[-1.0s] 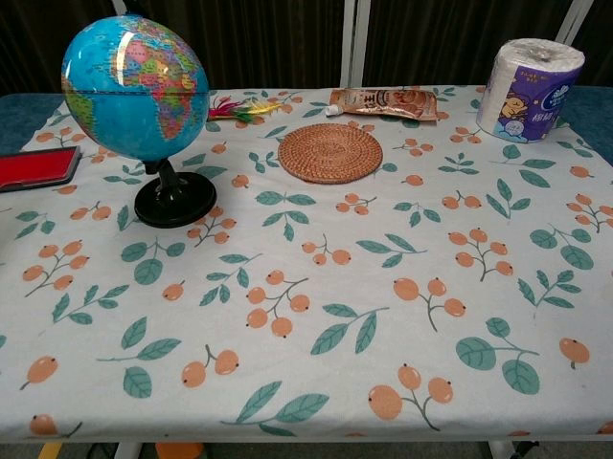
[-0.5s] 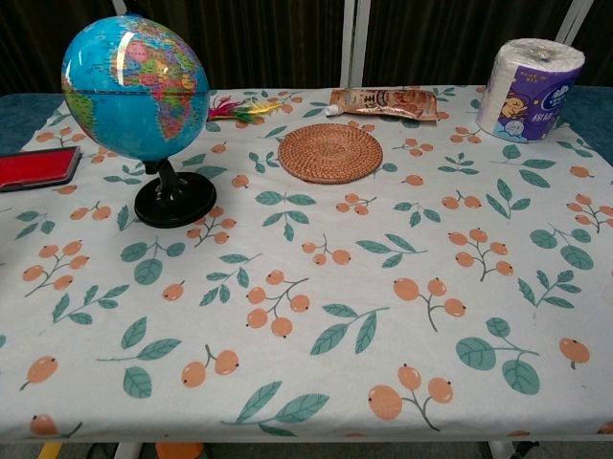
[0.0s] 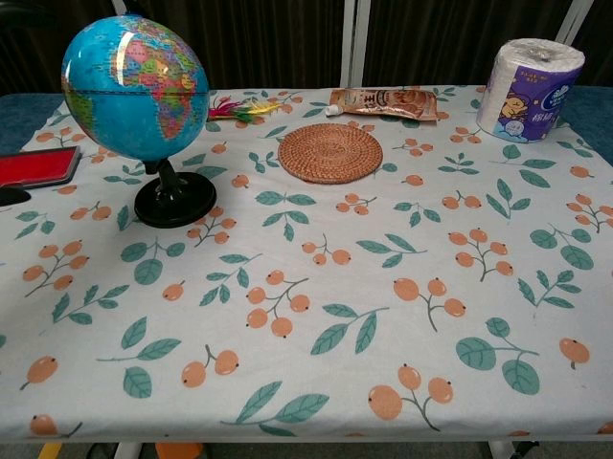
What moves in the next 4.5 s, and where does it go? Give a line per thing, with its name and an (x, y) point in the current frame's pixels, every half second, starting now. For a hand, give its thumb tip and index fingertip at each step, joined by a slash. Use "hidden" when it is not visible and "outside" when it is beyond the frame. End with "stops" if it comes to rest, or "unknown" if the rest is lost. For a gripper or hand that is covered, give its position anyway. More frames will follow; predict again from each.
black five-fingered robot hand: (31, 196)/(56, 19) (98, 201)/(143, 38) (74, 208)/(109, 55) (13, 212)/(29, 65) (22, 176)/(14, 2) (104, 202)/(146, 47) (68, 200)/(97, 48) outside (69, 192)/(98, 27) (68, 198)/(97, 41)

